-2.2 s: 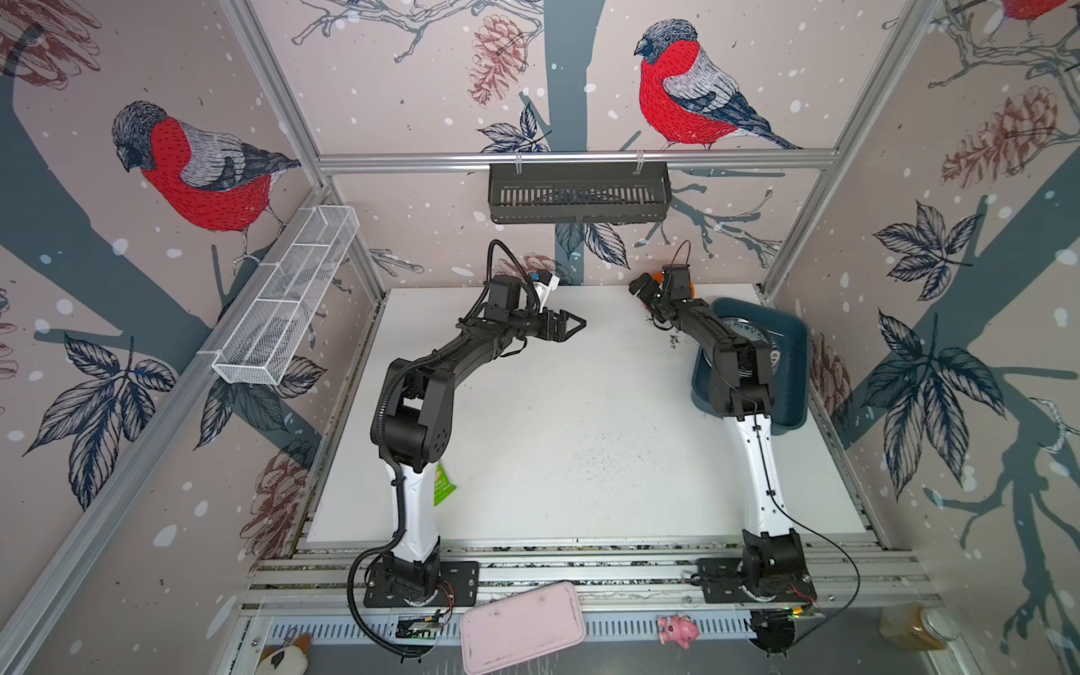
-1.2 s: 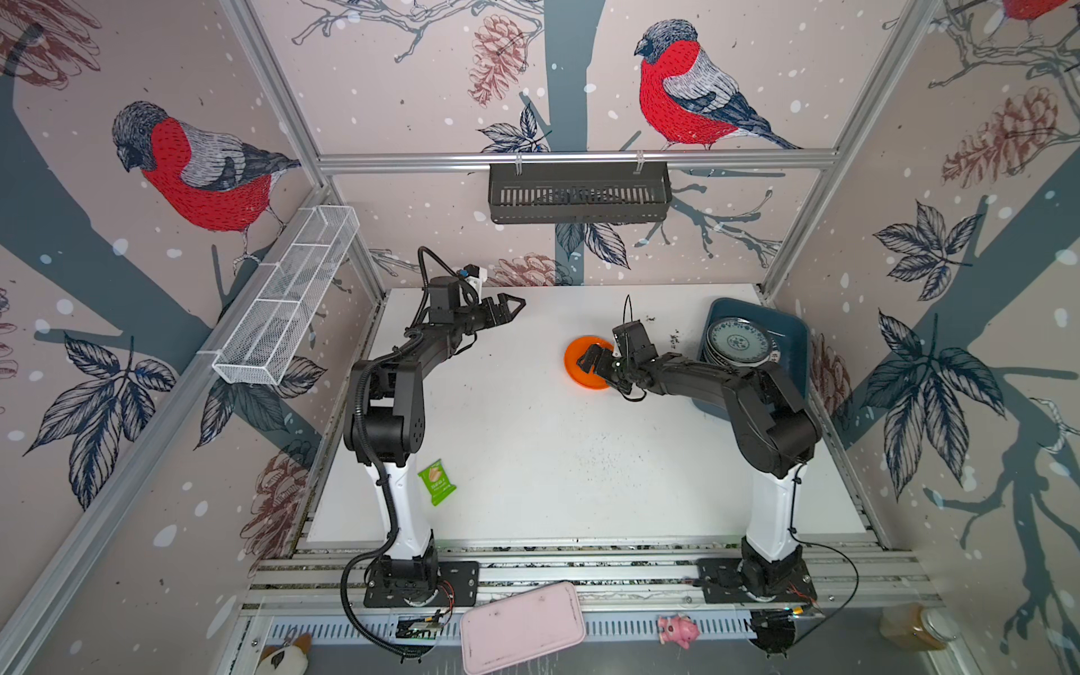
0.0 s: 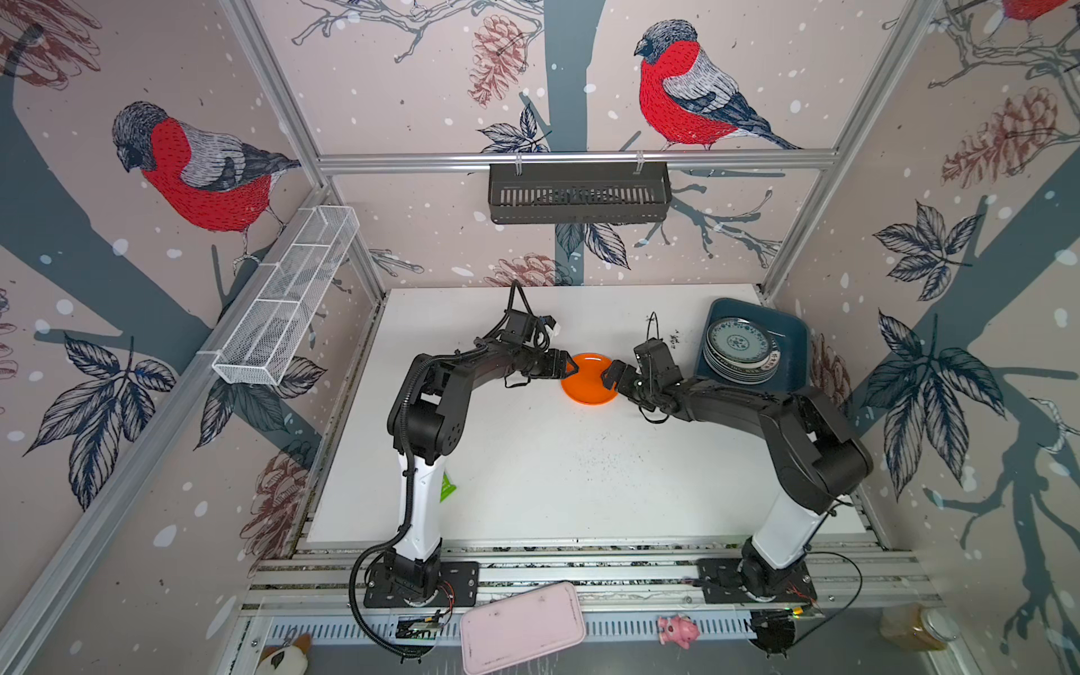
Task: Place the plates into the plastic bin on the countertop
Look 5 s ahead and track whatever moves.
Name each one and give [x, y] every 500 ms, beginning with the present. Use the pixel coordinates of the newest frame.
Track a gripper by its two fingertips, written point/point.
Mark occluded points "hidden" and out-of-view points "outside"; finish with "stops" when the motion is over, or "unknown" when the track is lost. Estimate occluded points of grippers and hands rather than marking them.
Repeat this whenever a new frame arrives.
orange plate: [591, 378] [592, 378] [597, 370] [617, 356] [624, 351] [624, 352] [635, 351] [671, 345] [708, 344] [729, 351] [752, 350]
robot's left gripper: [558, 370]/[577, 369] [568, 376]/[573, 376] [572, 364]/[574, 364] [589, 350]/[590, 349] [596, 347]/[598, 347] [597, 345]/[599, 344] [577, 338]/[600, 338] [556, 336]/[586, 343] [558, 363]/[589, 380] [590, 357]/[620, 373] [636, 352]/[664, 373]
robot's right gripper: [602, 373]/[628, 389] [593, 377]/[615, 391] [613, 366]/[635, 382] [643, 357]/[666, 371] [642, 350]/[655, 357] [648, 359]/[648, 359] [655, 361]/[656, 361] [693, 359]/[694, 360] [726, 362]/[726, 363] [747, 371]/[747, 372] [775, 373]/[775, 374]

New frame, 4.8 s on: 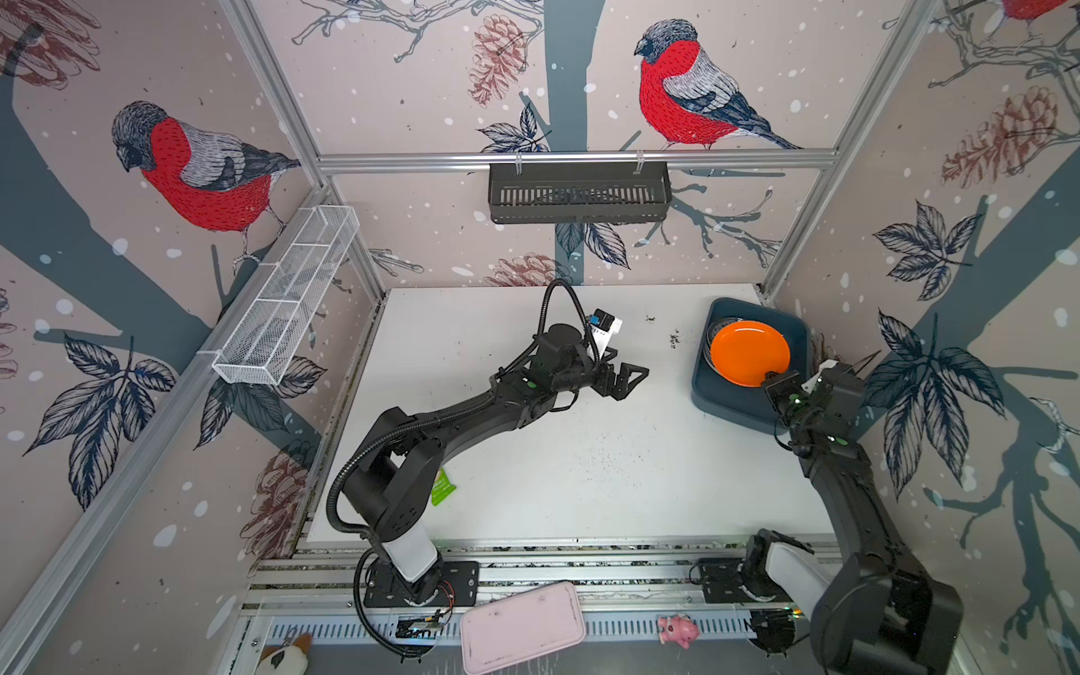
orange plate: [749, 353] [756, 345] [756, 327] [746, 326] [744, 330] [744, 334] stops
robot's left gripper: [619, 353]/[648, 372] [651, 355]/[677, 375] [653, 357]/[679, 378] [653, 356]/[679, 377] [653, 360]/[679, 382] [652, 360]/[678, 383] [651, 362]/[677, 385] [650, 363]/[677, 386] [650, 364]/[676, 387] [640, 357]/[668, 383] [602, 349]/[634, 374]
robot's right gripper: [768, 372]/[768, 373] [780, 365]/[781, 366] [775, 340]/[775, 341] [762, 335]/[763, 336] [763, 340]/[763, 341] [764, 342]/[765, 345] [760, 346]/[762, 350] [763, 345]/[768, 352] [764, 344]/[769, 351] [749, 316]/[772, 343] [725, 324]/[754, 349]

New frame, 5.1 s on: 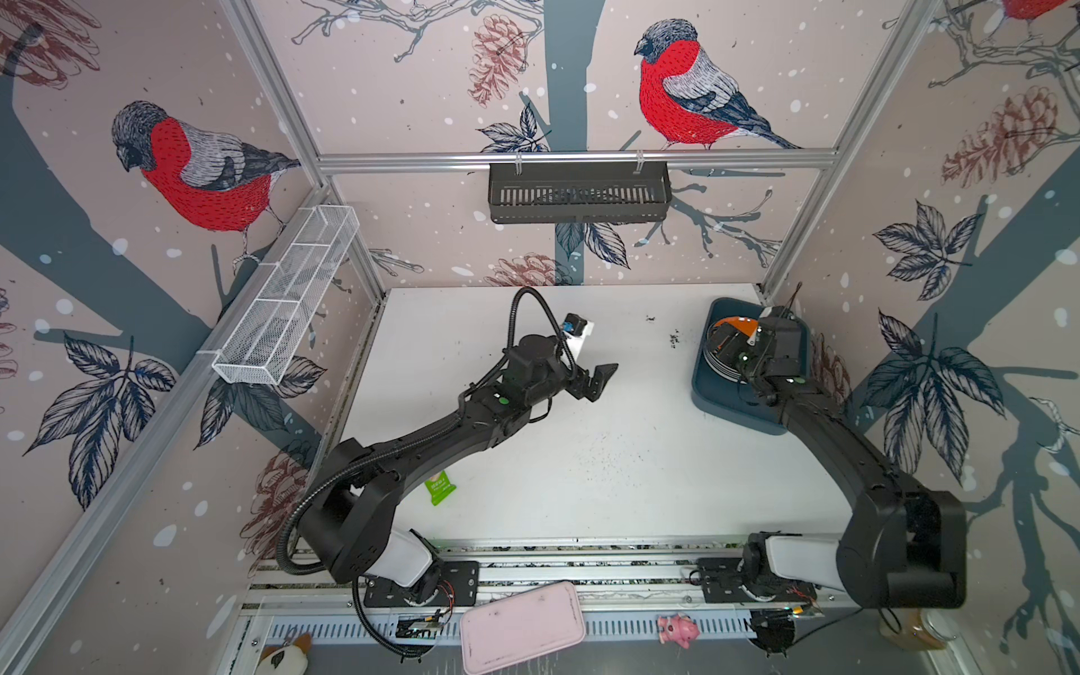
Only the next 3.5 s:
robot's left gripper: [582, 343]/[616, 366] [459, 343]/[503, 346] [399, 395]/[444, 384] [398, 395]/[440, 384] [409, 382]/[450, 374] stops
robot's right gripper: [712, 329]/[744, 351] [670, 356]/[712, 363] [719, 384]/[761, 401] [722, 378]/[764, 391] stops

